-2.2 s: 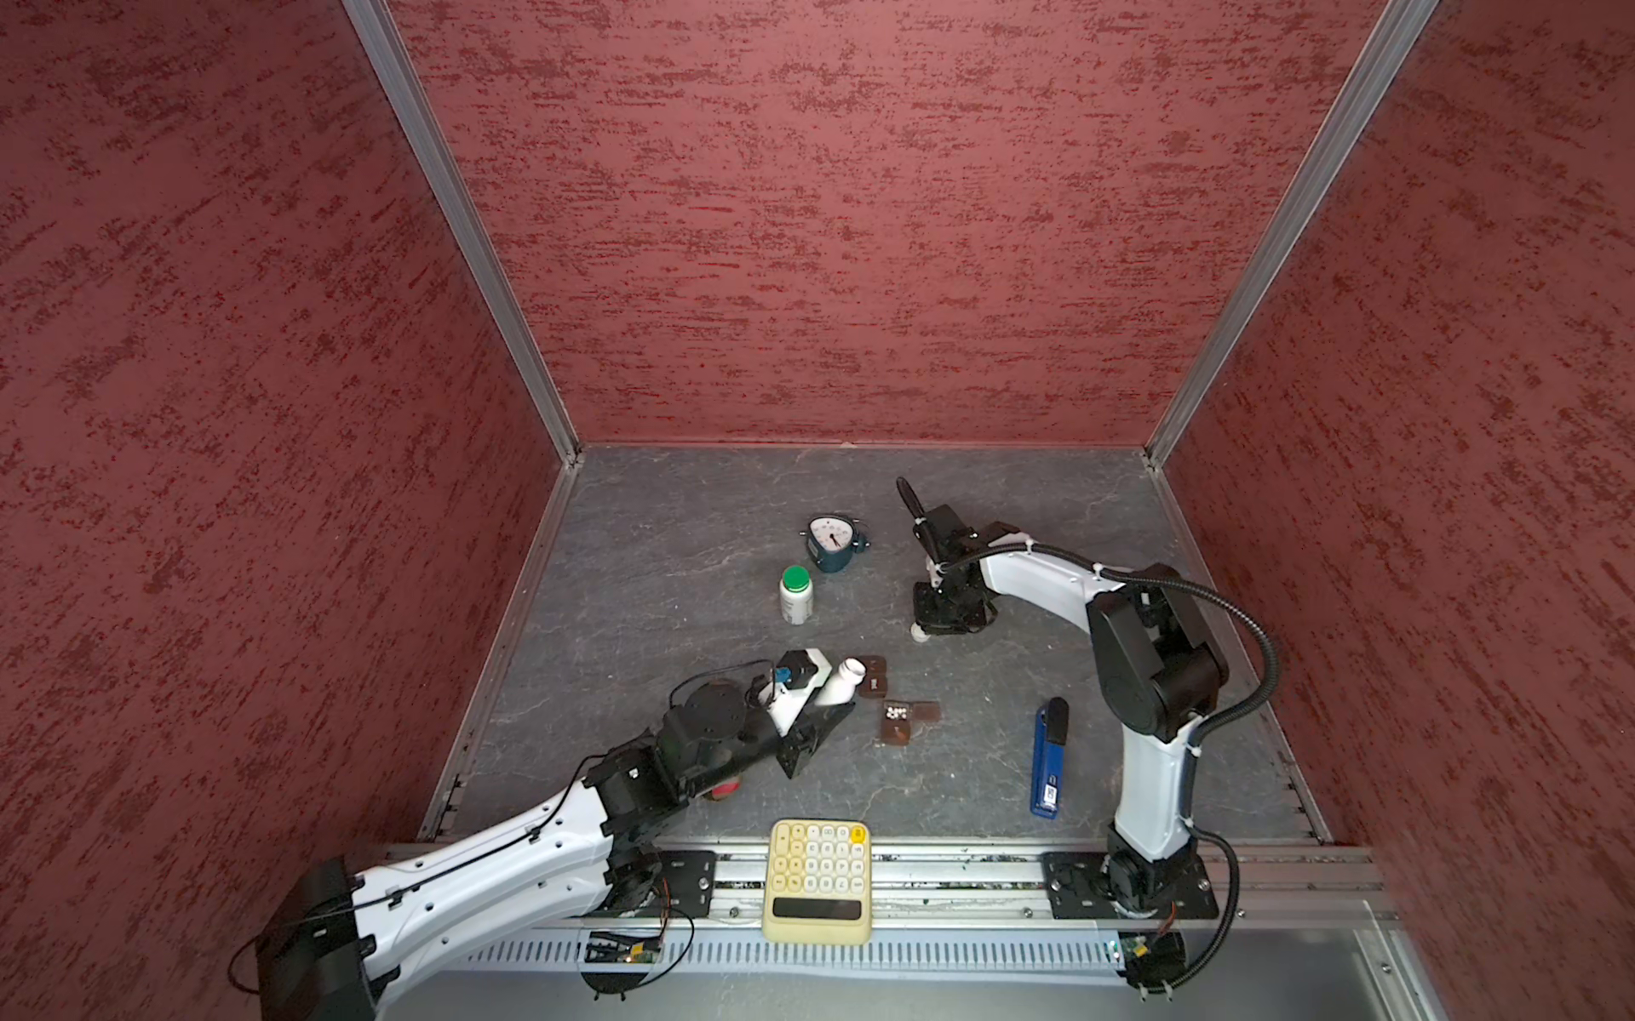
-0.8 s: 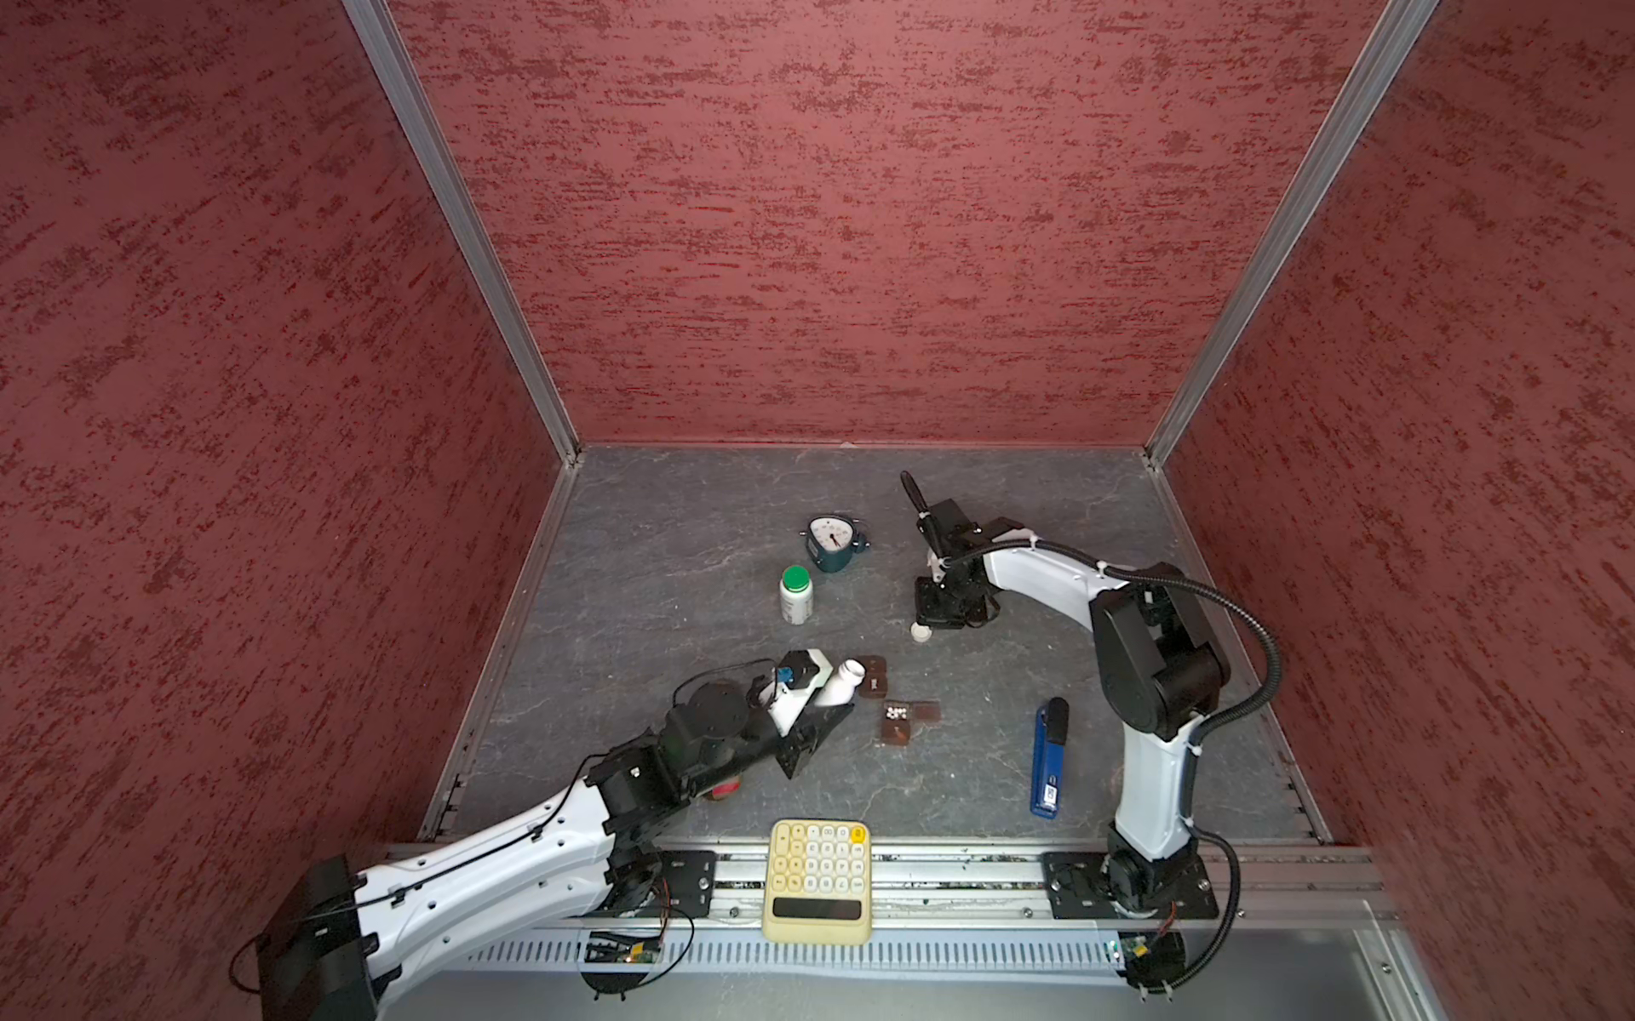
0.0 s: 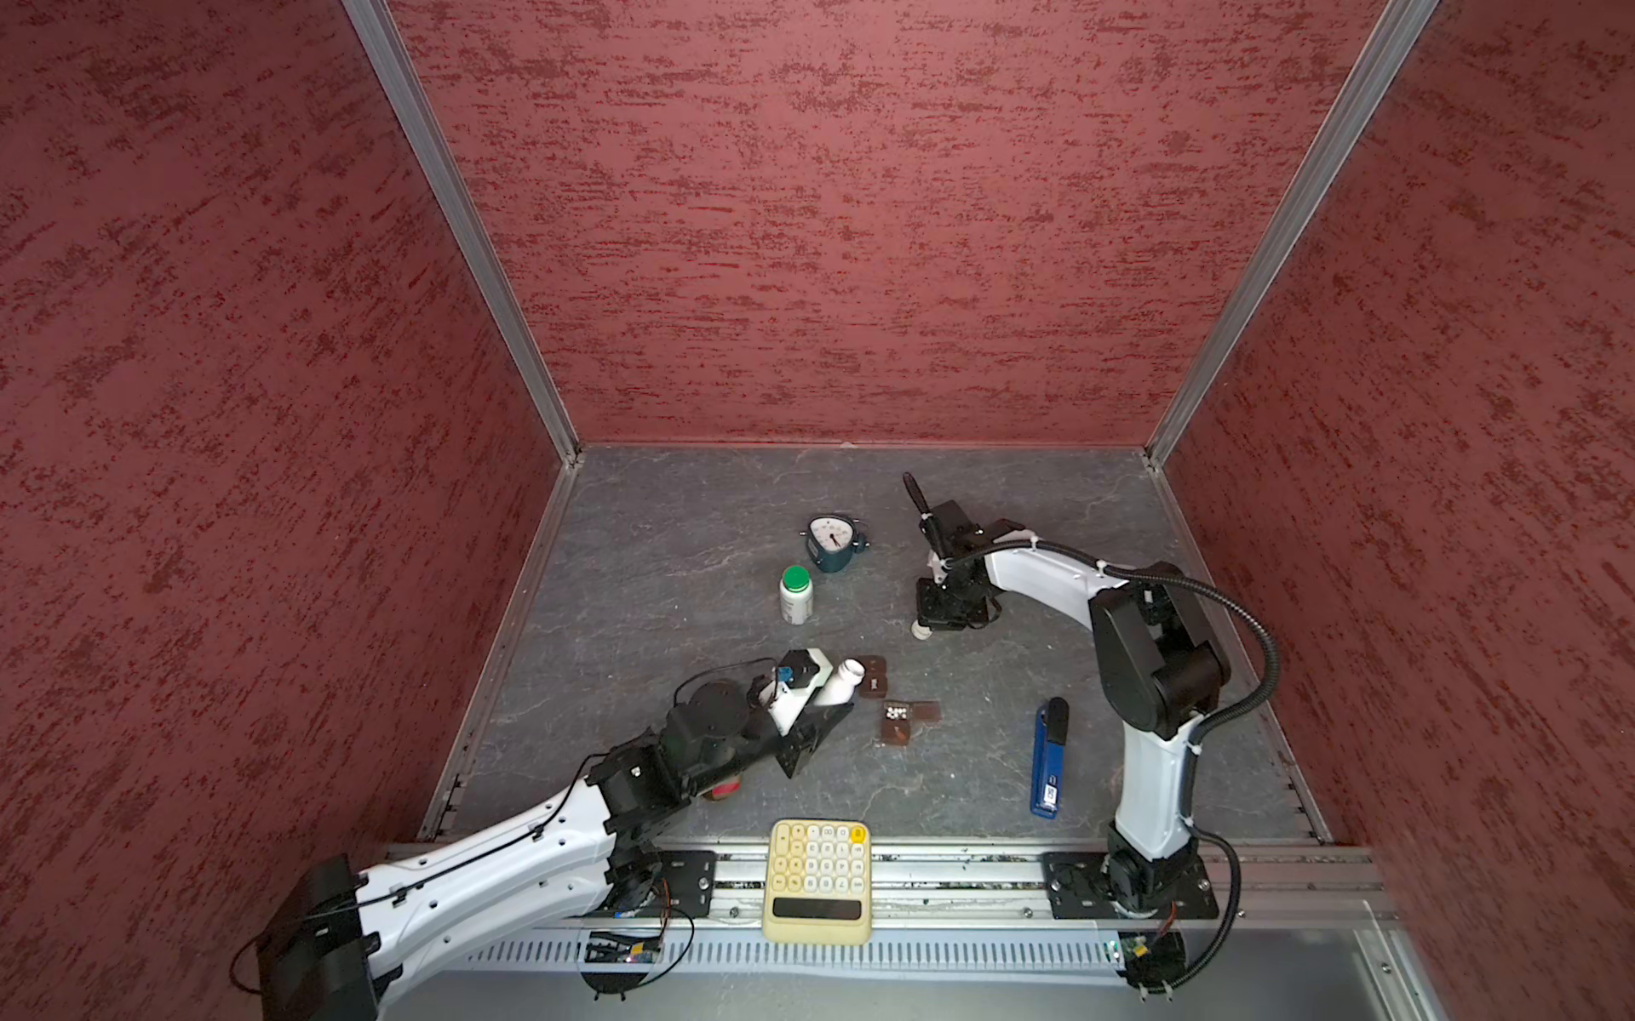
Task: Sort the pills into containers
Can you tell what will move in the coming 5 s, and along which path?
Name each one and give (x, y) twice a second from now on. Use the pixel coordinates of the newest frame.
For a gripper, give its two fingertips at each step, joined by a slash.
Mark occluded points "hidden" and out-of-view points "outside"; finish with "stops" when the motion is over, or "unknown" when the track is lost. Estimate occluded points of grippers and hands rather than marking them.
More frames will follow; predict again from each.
robot's right gripper: (935, 626)/(935, 626) (942, 631)/(942, 631) (949, 623)/(961, 624) (925, 602)/(945, 602) (925, 621)/(941, 620) (926, 626)/(933, 626) (887, 619)/(893, 620) (898, 626)/(907, 628) (908, 624)/(935, 628) (888, 606)/(919, 605) (891, 630)/(918, 626)

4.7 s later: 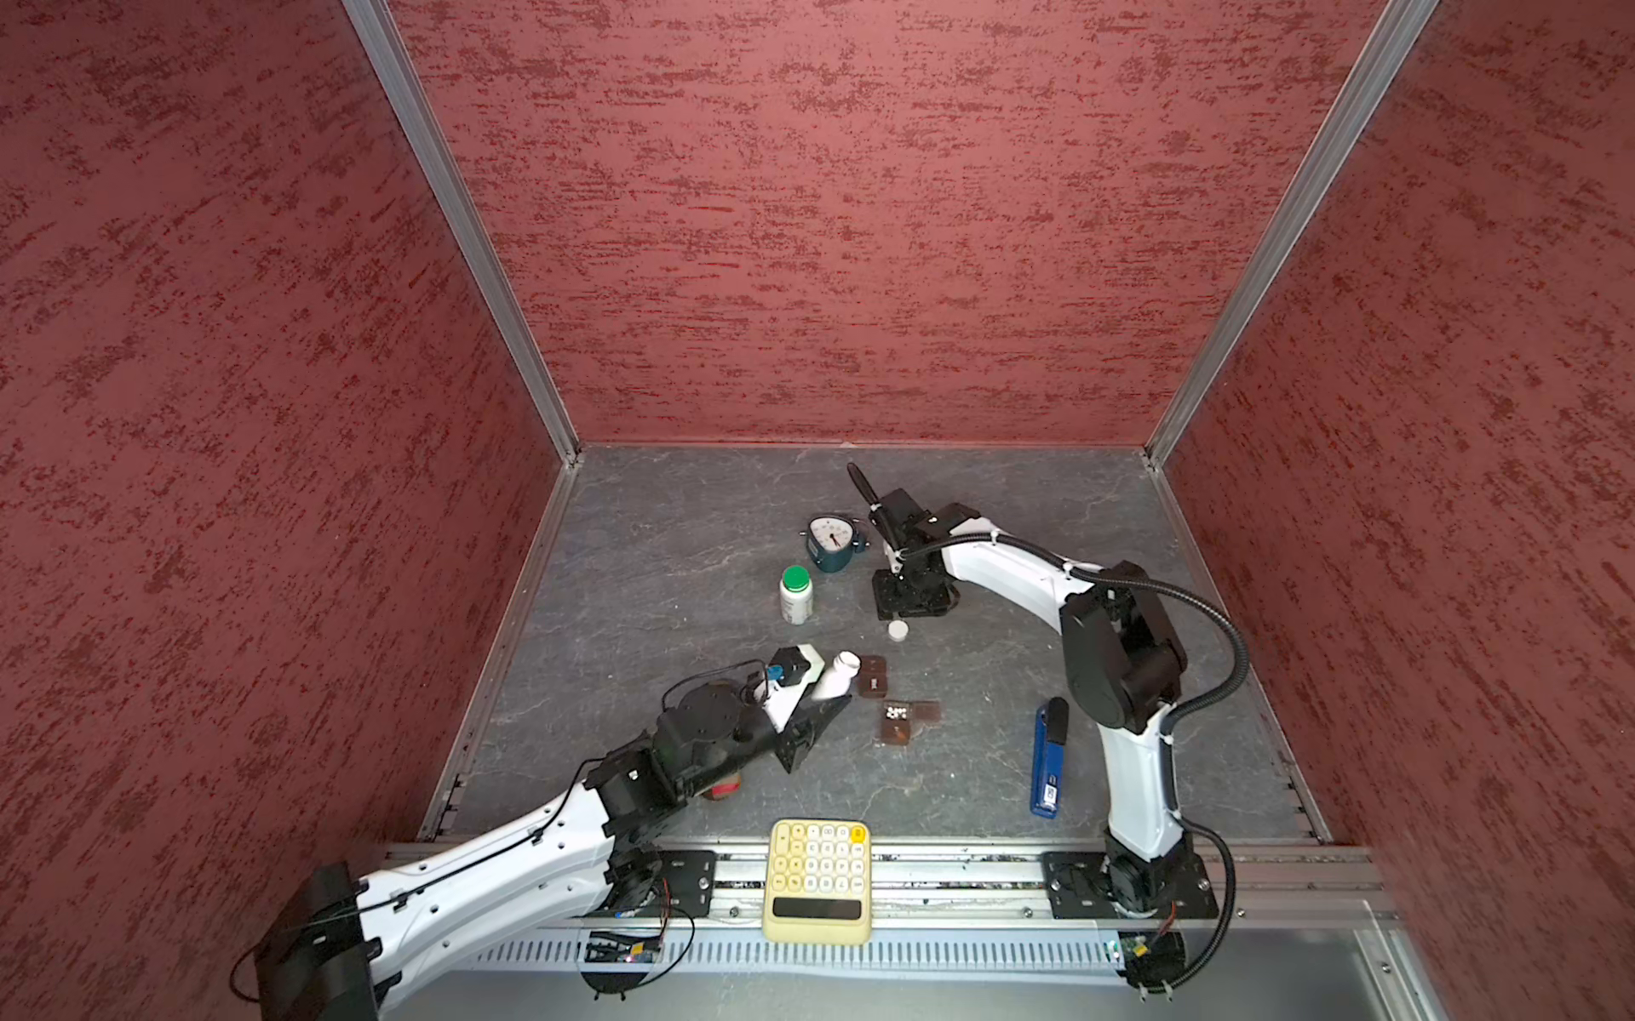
small white pill bottle: (835, 674) (833, 674) (833, 673) (845, 665) (880, 646) (910, 633) (922, 634) (928, 635) stops
white bottle cap: (897, 628) (898, 629) (904, 620) (923, 602) (940, 605) (941, 617) (944, 622) stops
robot's left gripper: (833, 676)/(848, 697) (830, 677)/(846, 697) (830, 677)/(845, 697) (838, 666)/(853, 685) (882, 643)/(894, 663) (911, 623)/(924, 644) (923, 626)/(934, 648) (928, 628)/(938, 650) (930, 628)/(941, 650) (935, 616)/(947, 638) (939, 610)/(951, 632)
robot's right gripper: (885, 614)/(916, 611) (891, 629)/(914, 626) (896, 630)/(914, 627) (931, 574)/(950, 574) (934, 602)/(952, 603) (936, 611)/(954, 612) (936, 613)/(954, 613) (936, 618)/(954, 619) (938, 623)/(958, 626) stops

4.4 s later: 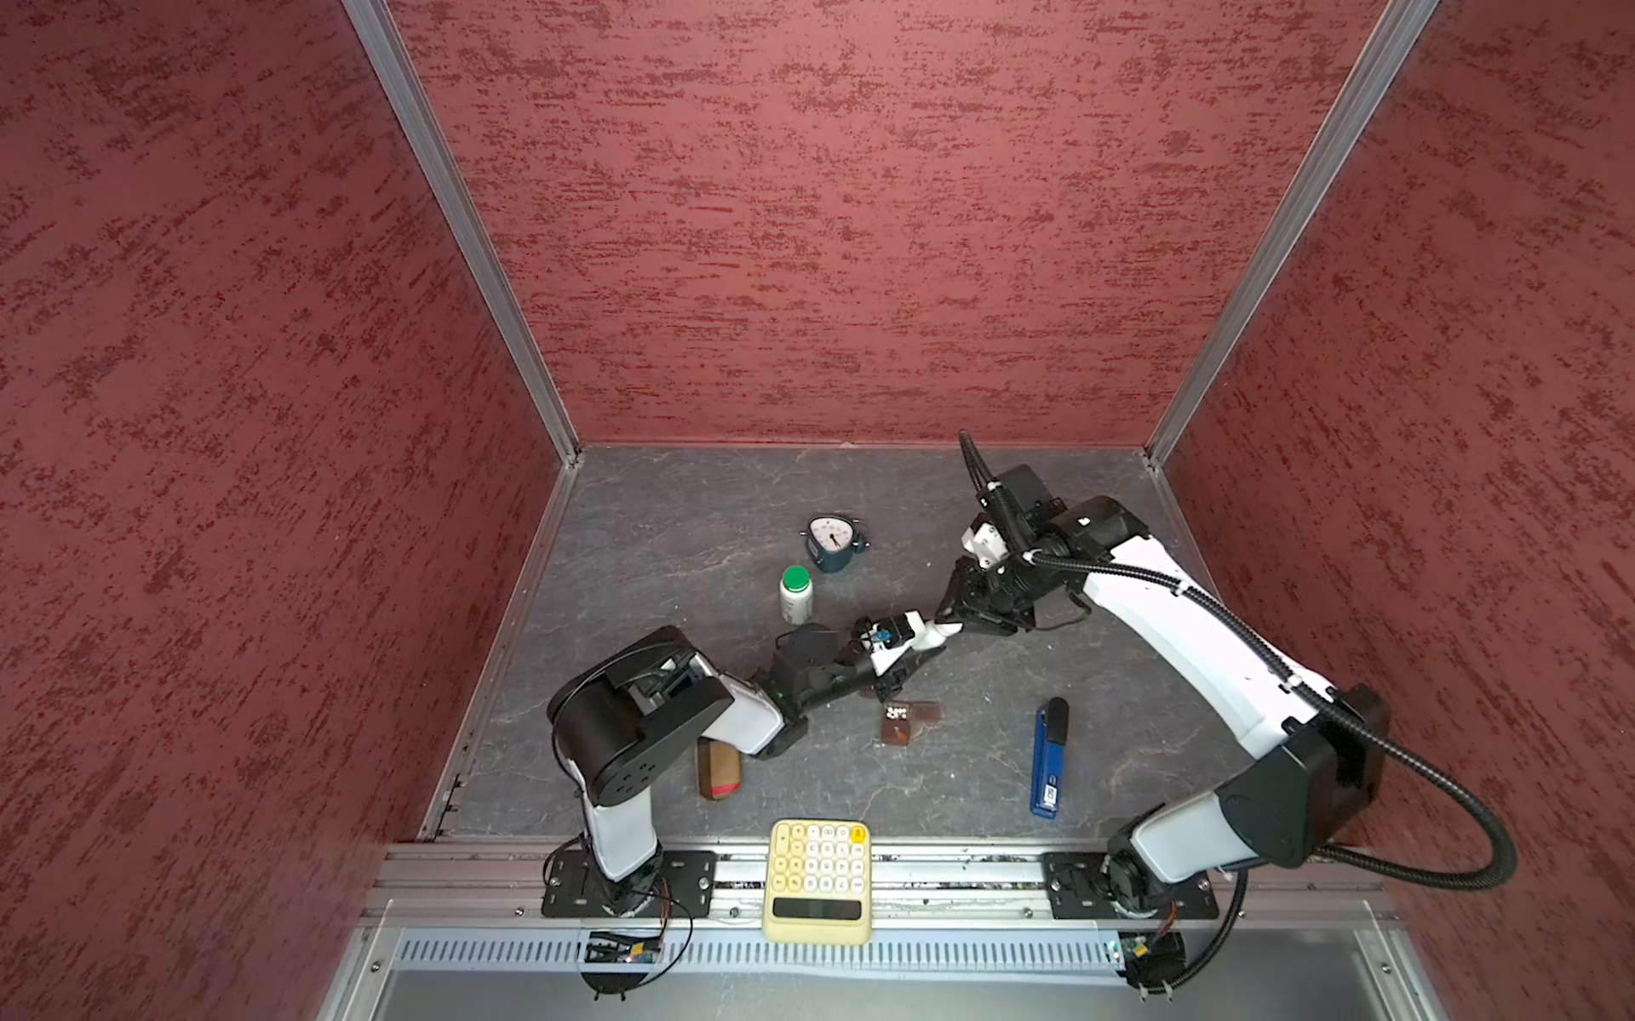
robot's right gripper: (937, 620)/(959, 627) (934, 619)/(963, 629) (941, 588)/(984, 598) (933, 593)/(972, 596) (925, 604)/(960, 606) (930, 584)/(970, 585) (929, 602)/(968, 603) (933, 620)/(967, 620) (939, 609)/(983, 608) (925, 603)/(962, 602) (926, 622)/(962, 620)

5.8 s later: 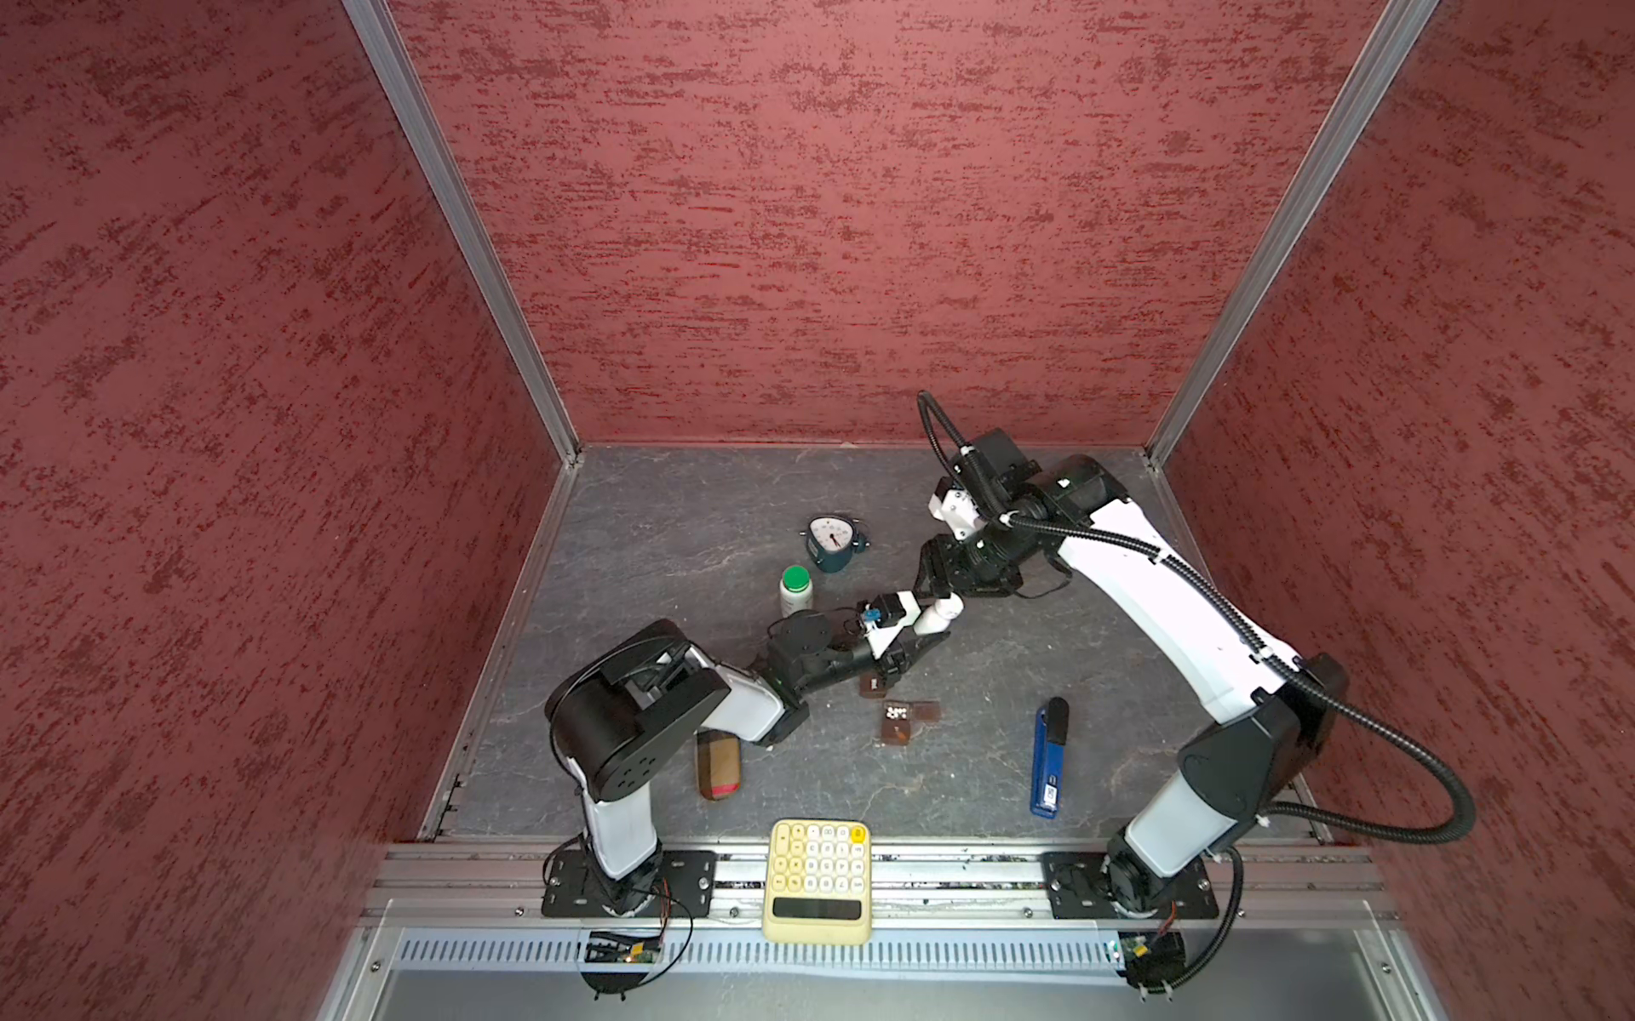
small white pill bottle: (938, 615) (930, 619) (930, 620) (935, 620) (933, 623) (929, 623) (928, 623) (927, 624) (929, 617) (933, 596) (938, 574)
white bottle cap: (950, 605) (943, 610) (943, 612) (947, 610) (945, 614) (940, 615) (938, 615) (936, 615) (936, 607) (938, 585) (940, 564)
robot's left gripper: (936, 610)/(947, 631) (932, 606)/(943, 627) (933, 608)/(943, 630) (934, 613)/(944, 635) (934, 612)/(944, 635) (935, 610)/(945, 633) (933, 611)/(943, 633) (931, 611)/(942, 632) (922, 595)/(947, 640) (904, 597)/(935, 652) (850, 599)/(887, 650)
robot's right gripper: (916, 595)/(954, 593) (920, 622)/(955, 618) (919, 579)/(963, 577) (913, 596)/(946, 594) (924, 610)/(955, 607) (929, 613)/(954, 609) (933, 613)/(953, 611) (929, 610)/(950, 610) (933, 610)/(953, 610) (937, 575)/(957, 575) (939, 557)/(959, 556)

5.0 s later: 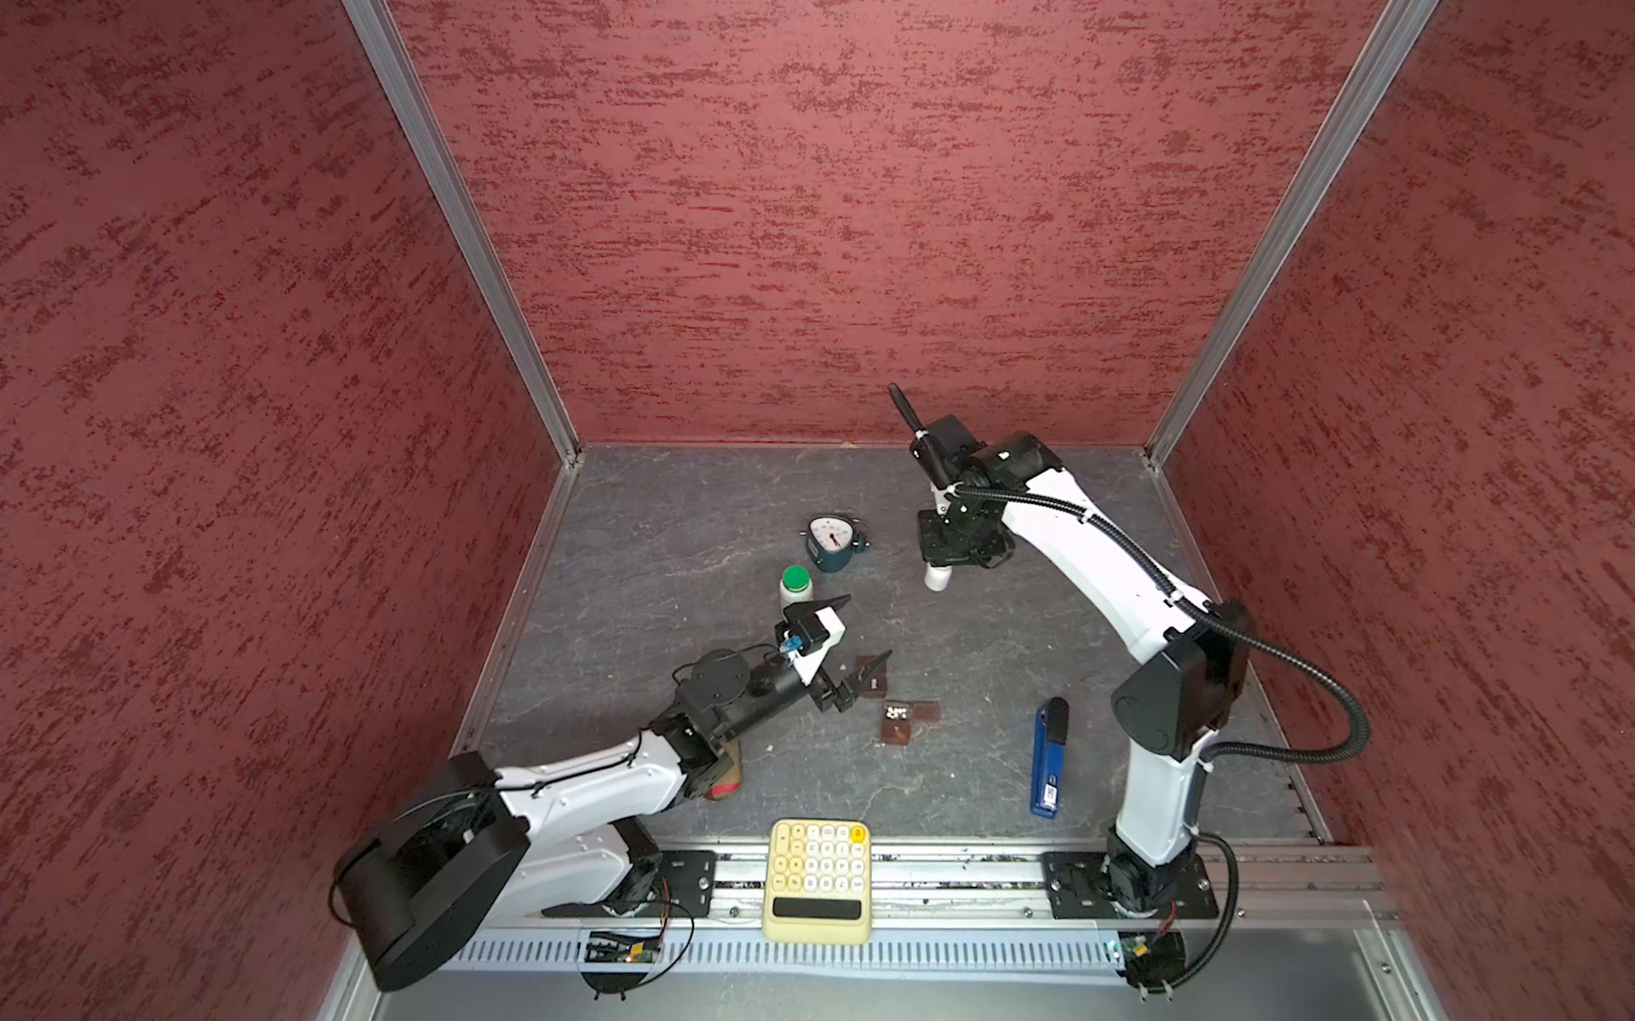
robot's left gripper: (850, 599)/(887, 650) (821, 606)/(862, 647) (811, 620)/(850, 656) (807, 625)/(845, 660) (813, 651)/(842, 670) (844, 697)/(862, 703) (856, 706)/(858, 706) (865, 711)/(867, 711) (864, 702)/(869, 702) (838, 703)/(851, 703) (839, 709)/(858, 708)
robot's right gripper: (939, 557)/(959, 556) (945, 564)/(963, 564) (944, 572)/(961, 572) (934, 570)/(970, 570) (969, 581)/(1006, 588) (966, 715)/(976, 718) (943, 715)/(949, 717) (933, 709)/(940, 711) (911, 705)/(921, 707) (903, 703)/(915, 706) (897, 705)/(914, 708)

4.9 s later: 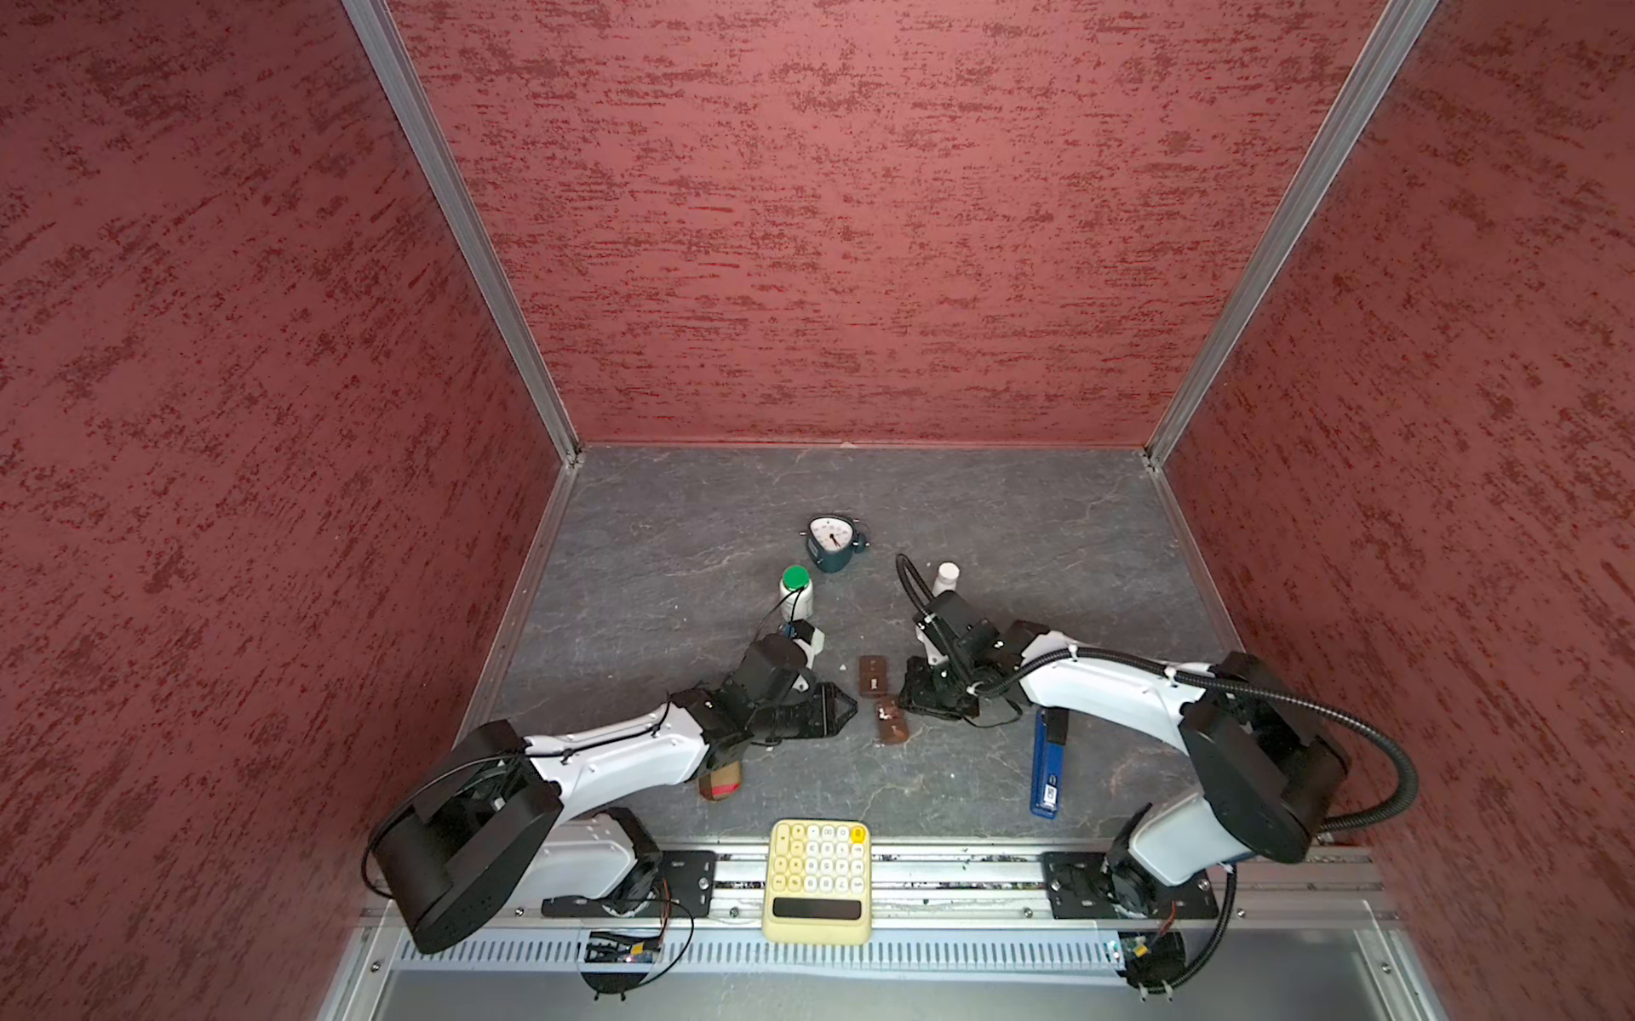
robot's left gripper: (837, 709)/(856, 708) (846, 717)/(867, 716) (869, 713)/(883, 711) (872, 714)/(884, 713) (880, 713)/(886, 712) (871, 713)/(884, 712) (791, 601)/(814, 601) (625, 571)/(676, 557) (580, 607)/(646, 583) (602, 586)/(668, 575) (633, 590)/(695, 585)
robot's right gripper: (898, 704)/(914, 708) (894, 710)/(911, 712) (892, 711)/(907, 713) (891, 711)/(904, 713) (892, 714)/(903, 715) (897, 702)/(917, 705) (967, 599)/(996, 604) (1080, 587)/(1138, 604) (1091, 579)/(1150, 598) (1082, 568)/(1143, 585) (1081, 568)/(1143, 585)

